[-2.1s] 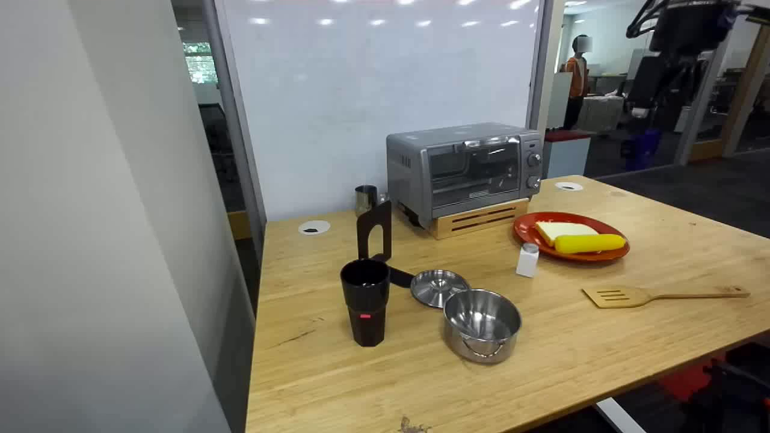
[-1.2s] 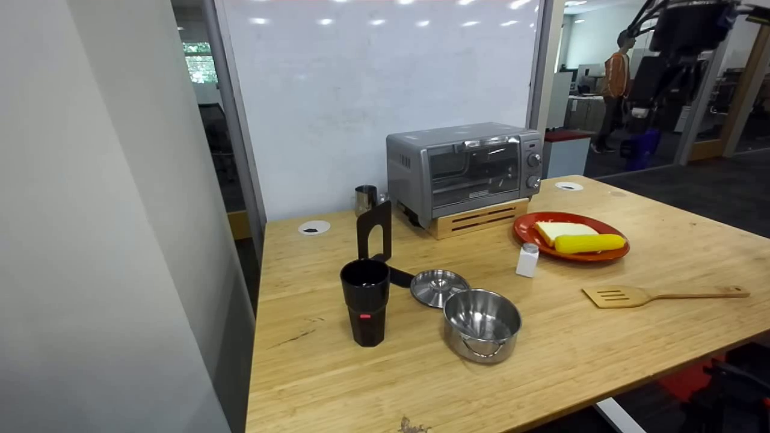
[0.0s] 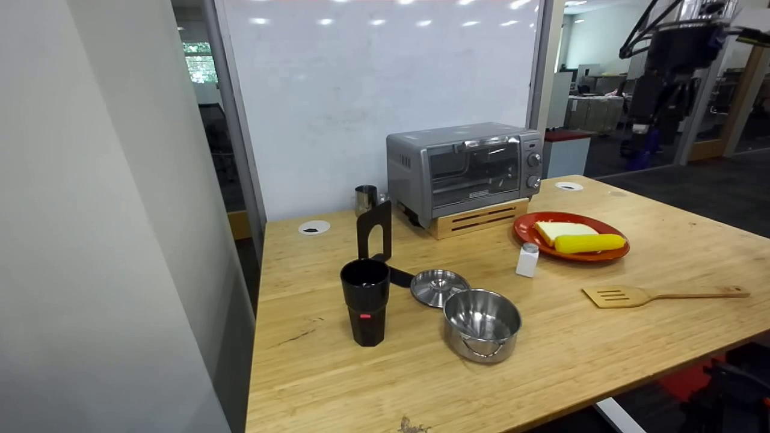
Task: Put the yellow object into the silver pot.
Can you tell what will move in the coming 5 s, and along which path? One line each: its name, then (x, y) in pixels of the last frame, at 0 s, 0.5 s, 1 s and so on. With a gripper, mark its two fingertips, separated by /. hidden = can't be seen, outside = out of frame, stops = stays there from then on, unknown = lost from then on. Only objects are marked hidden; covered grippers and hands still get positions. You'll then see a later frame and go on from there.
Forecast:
gripper: (662, 143)/(639, 148) (659, 178)/(650, 189) (654, 190)/(652, 205) (654, 188)/(653, 204) (646, 183)/(656, 204) (614, 195)/(633, 214) (590, 207)/(612, 224) (585, 211)/(607, 227) (572, 215)/(591, 234) (573, 226)/(592, 247) (580, 236)/(596, 253)

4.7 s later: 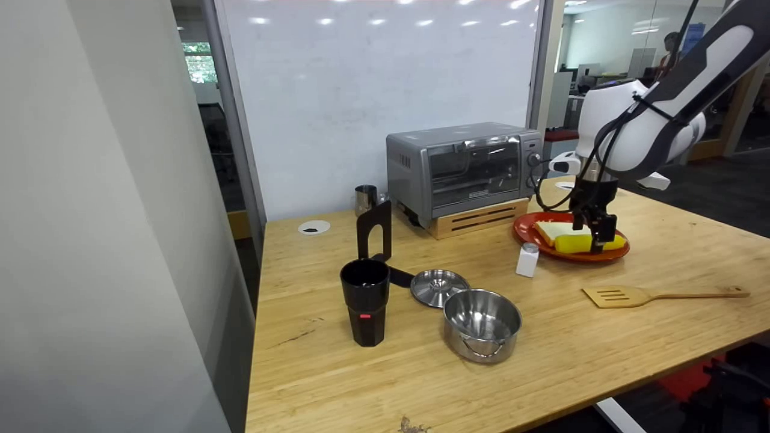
yellow corn cob: (590, 243) (586, 244) (578, 239) (554, 224) (527, 227) (502, 243) (488, 255) (507, 276) (508, 283) (495, 286) (482, 289)
gripper: (577, 229)/(596, 250) (581, 241)/(592, 254) (568, 239)/(578, 248) (548, 220)/(559, 230) (523, 222)/(536, 231) (492, 244)/(506, 252) (483, 254)/(498, 260) (500, 277)/(518, 283) (500, 281)/(519, 287) (491, 282)/(509, 287) (473, 291)/(491, 296)

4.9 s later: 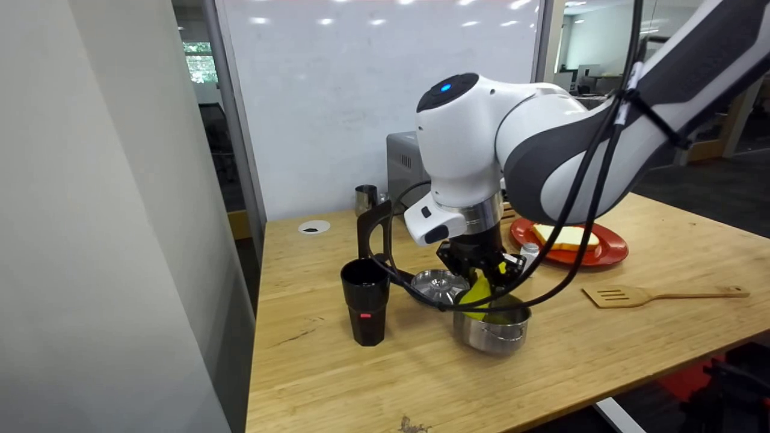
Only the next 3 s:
yellow corn cob: (484, 289) (475, 295) (472, 306) (470, 315) stops
silver pot: (492, 321) (484, 321) (476, 326) (470, 331) stops
gripper: (475, 290)/(493, 294) (463, 295)/(482, 299) (445, 317)/(493, 330) (437, 298)/(489, 320) (453, 217)/(503, 244) (525, 122)/(561, 147) (597, 121)/(615, 138)

